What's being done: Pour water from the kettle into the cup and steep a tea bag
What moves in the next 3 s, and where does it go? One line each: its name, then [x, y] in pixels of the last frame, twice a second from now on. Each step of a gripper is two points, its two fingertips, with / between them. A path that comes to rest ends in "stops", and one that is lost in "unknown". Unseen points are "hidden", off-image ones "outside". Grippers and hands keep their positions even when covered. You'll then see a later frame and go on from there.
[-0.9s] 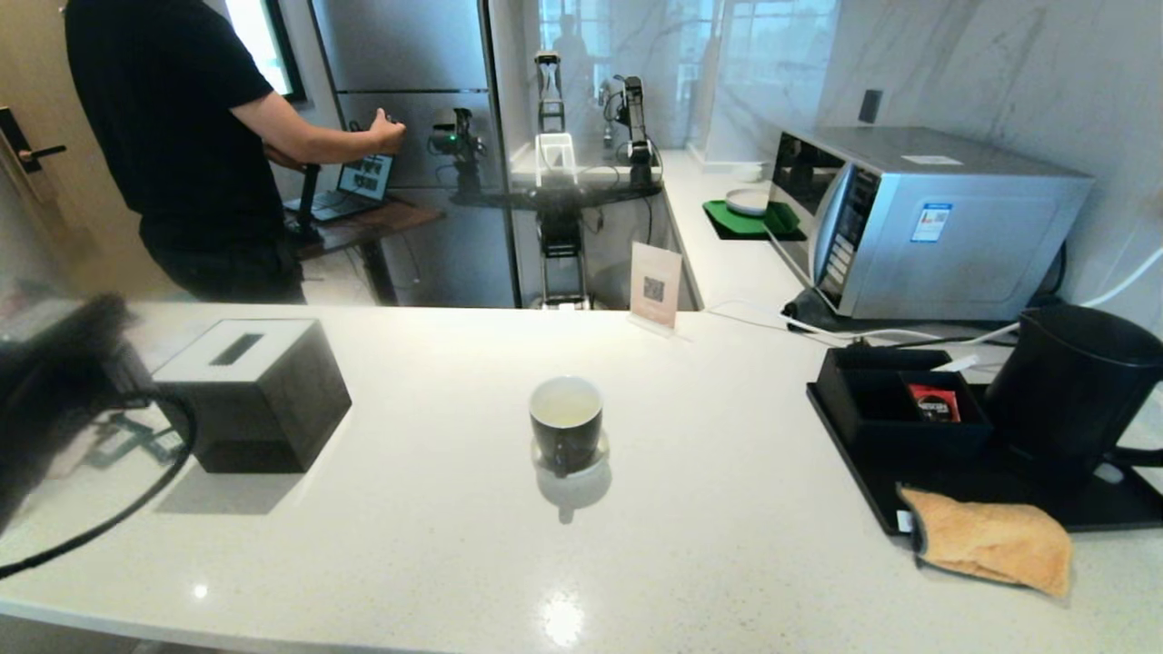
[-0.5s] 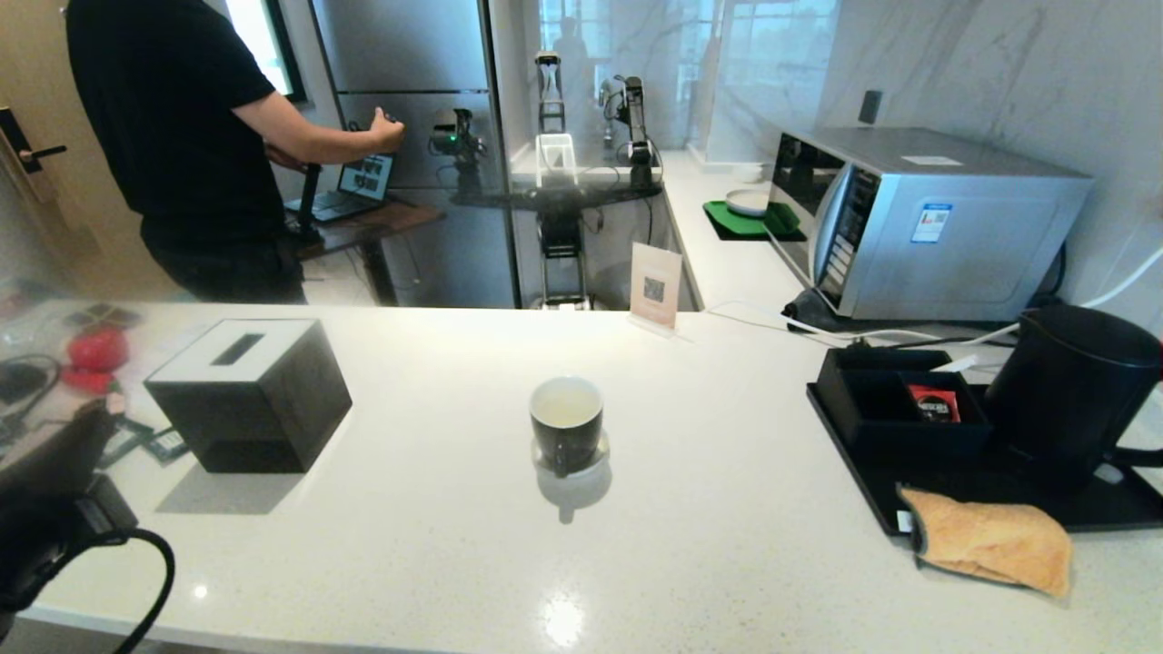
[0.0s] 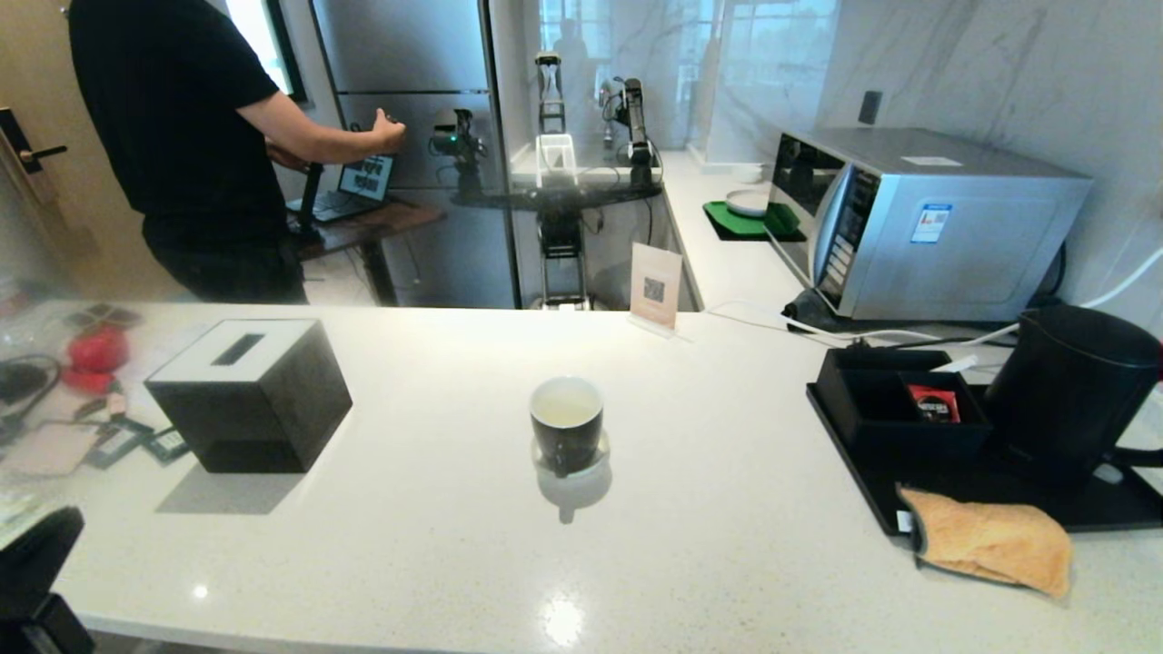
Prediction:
robot's left gripper: [77, 520]/[81, 519] outside outside outside stops

